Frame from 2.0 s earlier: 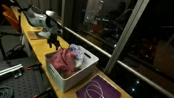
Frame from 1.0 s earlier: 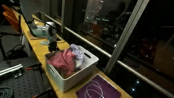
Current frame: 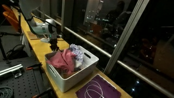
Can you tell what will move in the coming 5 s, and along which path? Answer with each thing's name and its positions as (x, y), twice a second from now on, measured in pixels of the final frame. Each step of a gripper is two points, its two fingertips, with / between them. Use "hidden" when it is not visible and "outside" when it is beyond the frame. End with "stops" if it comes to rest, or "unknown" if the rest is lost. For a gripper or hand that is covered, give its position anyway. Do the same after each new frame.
light grey sock: (55, 54) (61, 45) (70, 36) (68, 44) (67, 47) (67, 50) stops
gripper: (56, 54)/(56, 54) (63, 43)/(63, 43) (72, 34)/(72, 34) (71, 42)/(70, 41) (70, 41)/(66, 40) (64, 31)/(59, 31) (66, 35)/(61, 35) (71, 43)/(65, 43) (71, 49)/(66, 48) (72, 51)/(66, 51) (72, 52)/(66, 52)

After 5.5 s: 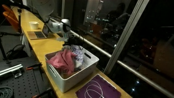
dark grey and red sock: hidden hidden (71, 44) (72, 42) (74, 43) (79, 49) (83, 53) stops
purple and white patterned cloth: (77, 53) (77, 53) (77, 52) (77, 53) (78, 54) (78, 56) (78, 57) stops
gripper: (70, 53)/(68, 53) (69, 52)/(69, 52) (70, 43)/(70, 43) (73, 34)/(72, 34) (71, 41)/(71, 41) (73, 46)/(70, 46) (78, 29)/(71, 30) (74, 32)/(67, 32) (79, 36)/(72, 36) (91, 39)/(84, 39) (92, 36)/(85, 35)

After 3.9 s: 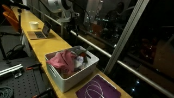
gripper: (78, 36)/(71, 36) (89, 39)/(82, 39) (93, 36)/(86, 36) (89, 41)/(83, 40) (88, 43)/(82, 41) (88, 42)/(82, 40) (88, 43)/(82, 41) (89, 46)/(83, 44) (92, 49)/(86, 48) (93, 51)/(88, 50) (91, 51)/(90, 50)

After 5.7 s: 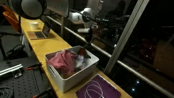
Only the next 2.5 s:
dark grey and red sock: (83, 51) (82, 49) (81, 55) (81, 61) (83, 65) (84, 66)
gripper: (90, 46)/(90, 46) (90, 45)/(89, 45) (84, 55)/(83, 54) (79, 67)/(76, 64) (75, 64)/(71, 59) (76, 45)/(71, 42)

